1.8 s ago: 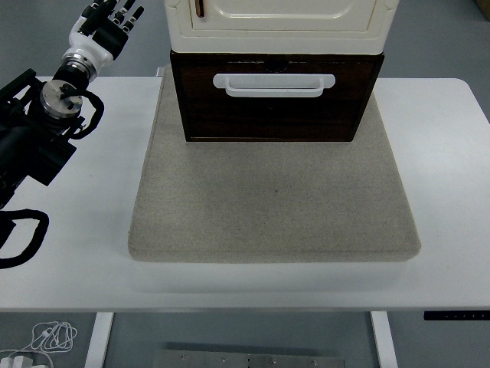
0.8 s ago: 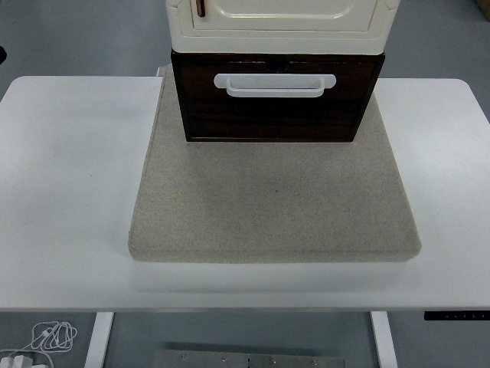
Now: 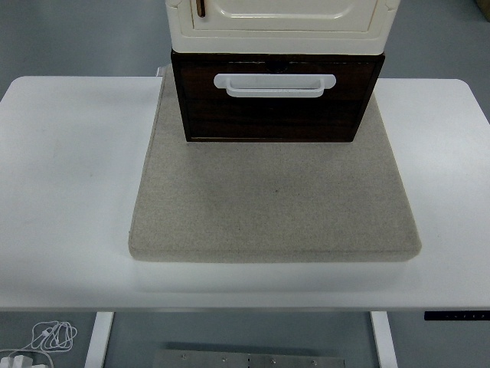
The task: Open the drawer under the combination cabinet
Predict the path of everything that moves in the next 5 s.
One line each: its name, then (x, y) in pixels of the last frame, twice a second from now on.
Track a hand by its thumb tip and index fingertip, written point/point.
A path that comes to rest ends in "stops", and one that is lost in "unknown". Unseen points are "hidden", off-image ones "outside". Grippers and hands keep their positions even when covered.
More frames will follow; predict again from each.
black and white robot hand: outside outside (143, 105)/(192, 30) (200, 122)/(251, 60) (234, 116)/(277, 58) (252, 126)/(292, 68) (261, 127)/(296, 69) (260, 132)/(293, 75) (267, 132)/(298, 75) (272, 133)/(302, 77) (274, 134)/(304, 79)

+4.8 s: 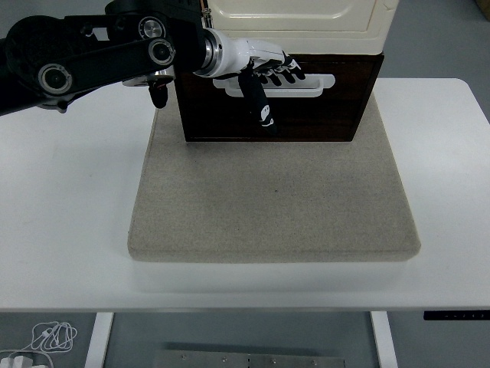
dark wooden drawer with white handle: (276, 83) (276, 83) (276, 83) (276, 83) (276, 83) (276, 84) (277, 88) (277, 91) (278, 94) (279, 96) (279, 99)
black and white robot hand: (274, 134)/(304, 78) (275, 135)/(305, 79) (273, 136)/(303, 81) (270, 140)/(299, 86) (269, 140)/(299, 87) (268, 143)/(299, 91) (268, 151)/(303, 99) (266, 156)/(304, 104) (268, 162)/(308, 111) (267, 168)/(309, 117) (263, 173)/(310, 123)

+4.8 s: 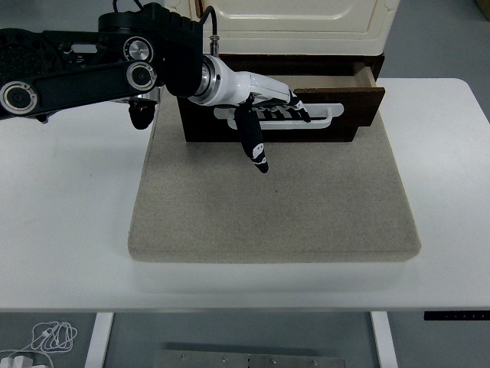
black and white robot hand: (264, 172)/(309, 121) (261, 176)/(310, 126) (254, 180)/(304, 130) (254, 182)/(306, 134) (256, 186)/(310, 139) (274, 162)/(334, 108) outside outside outside outside (46, 1)/(41, 0)

